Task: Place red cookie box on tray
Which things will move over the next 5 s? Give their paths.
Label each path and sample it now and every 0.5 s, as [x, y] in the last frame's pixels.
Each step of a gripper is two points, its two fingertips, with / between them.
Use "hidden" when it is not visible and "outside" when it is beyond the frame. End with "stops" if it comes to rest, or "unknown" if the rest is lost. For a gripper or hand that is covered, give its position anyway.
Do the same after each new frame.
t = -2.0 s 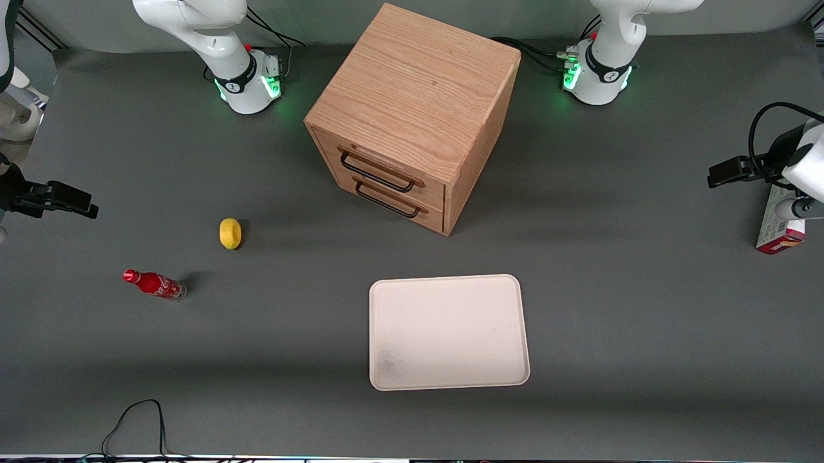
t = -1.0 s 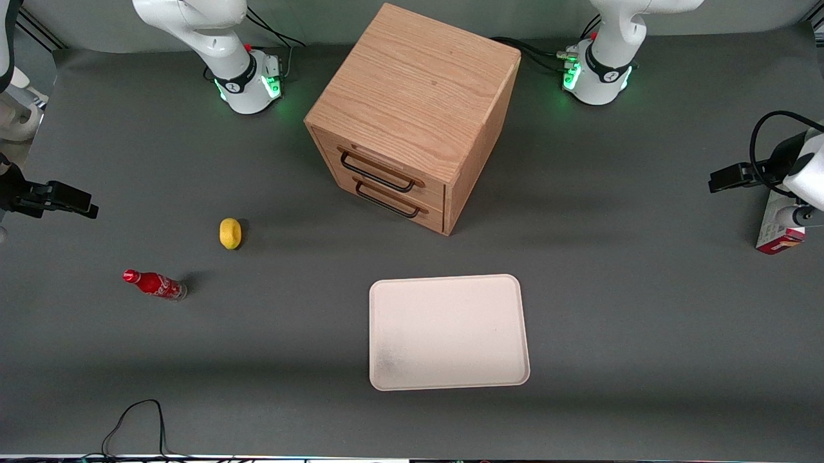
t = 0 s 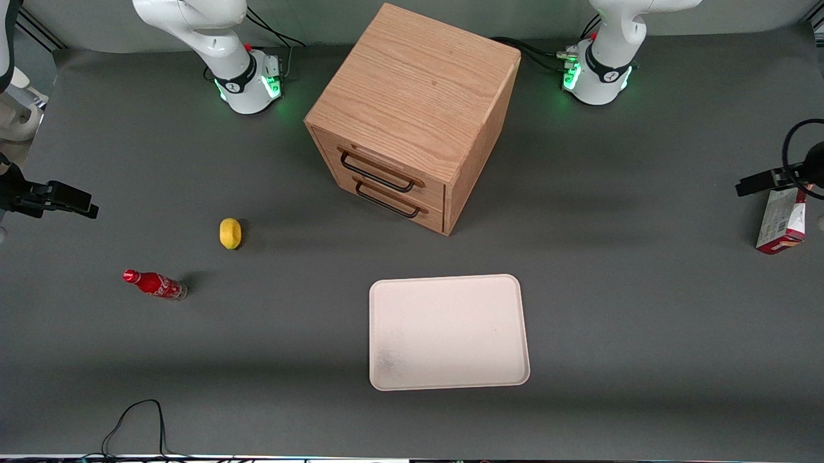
gripper: [739, 191]/[789, 182] outside outside outside [812, 177]/outside [782, 187]/[819, 202] [771, 195]/[806, 210] [776, 199]/[801, 209] [787, 206]/[788, 207] [818, 215]/[819, 215] outside

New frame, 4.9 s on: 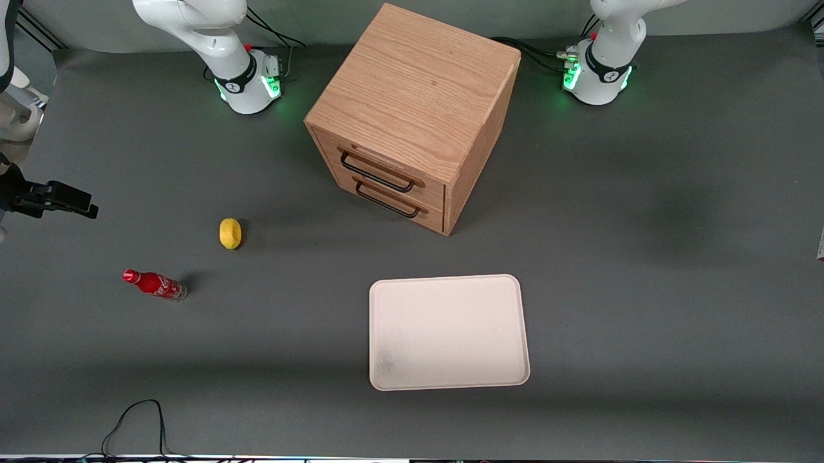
red cookie box: hidden [716, 226] [628, 259] [541, 297] [518, 314] [511, 321] stops
gripper: outside [807, 206]/[809, 206] [613, 259]/[614, 259] [538, 297]/[539, 297] [522, 315]/[523, 315] [515, 321]/[516, 321] [507, 323]/[517, 321] [497, 326]/[532, 319] [542, 316]/[582, 308] [620, 285]/[667, 280] [680, 240]/[731, 233]

